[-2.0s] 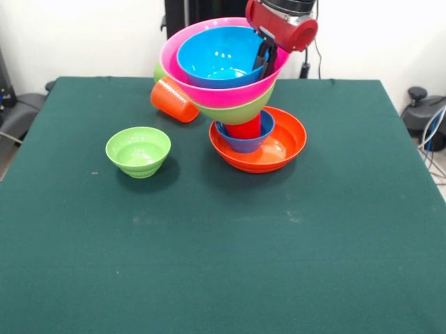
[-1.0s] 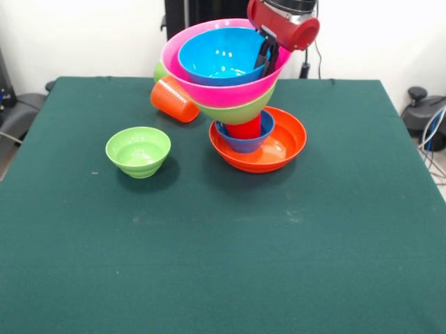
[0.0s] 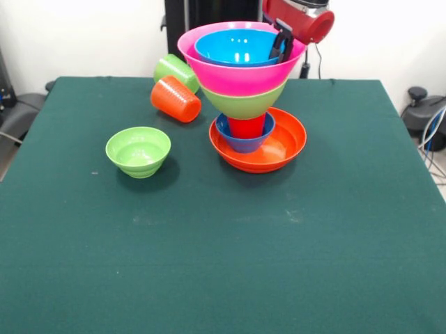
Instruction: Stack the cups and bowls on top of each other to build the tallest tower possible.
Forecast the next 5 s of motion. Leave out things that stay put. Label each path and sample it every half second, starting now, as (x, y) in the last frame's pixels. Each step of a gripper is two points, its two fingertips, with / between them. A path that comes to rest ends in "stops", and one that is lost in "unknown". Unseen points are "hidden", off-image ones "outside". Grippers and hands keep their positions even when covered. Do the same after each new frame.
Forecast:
light blue bowl: (240, 55) (242, 55) (241, 55) (242, 55) (242, 54) (246, 55) (250, 56) (249, 57) (247, 57) (244, 55) (243, 55)
large pink bowl: (242, 61) (243, 61) (243, 61) (244, 60) (243, 60) (248, 61) (253, 61) (252, 62) (250, 62) (246, 61) (245, 61)
gripper: (273, 71)/(273, 71) (276, 70)/(276, 70) (274, 70)/(274, 70) (276, 70)/(276, 70) (274, 69)/(274, 69) (277, 70)/(273, 67) (285, 80)/(268, 66) (285, 81)/(269, 68) (285, 79)/(268, 65) (289, 56)/(273, 42) (298, 43)/(281, 29)

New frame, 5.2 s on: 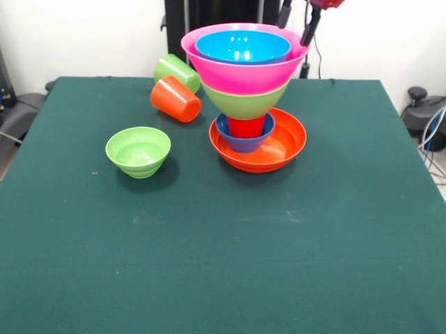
gripper: (300, 42)/(283, 29) (308, 41)/(291, 27) (338, 19)/(319, 6) (360, 12)/outside (389, 29)/(366, 16) (417, 80)/(391, 65) (410, 142)/(381, 124) (358, 199)/(332, 176) (287, 214)/(265, 189) (141, 190)/(129, 164) (54, 159)/(48, 133)

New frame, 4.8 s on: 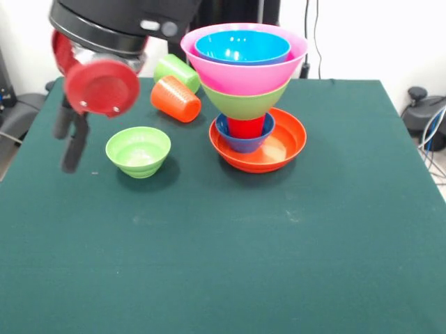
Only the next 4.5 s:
gripper: (64, 165)/(57, 140) (71, 158)/(62, 133) (98, 158)/(86, 134) (112, 160)/(98, 136) (109, 152)/(95, 128) (107, 144)/(92, 121) (108, 144)/(93, 121) (114, 139)/(100, 115) (125, 127)/(111, 103) (134, 76)/(120, 51)

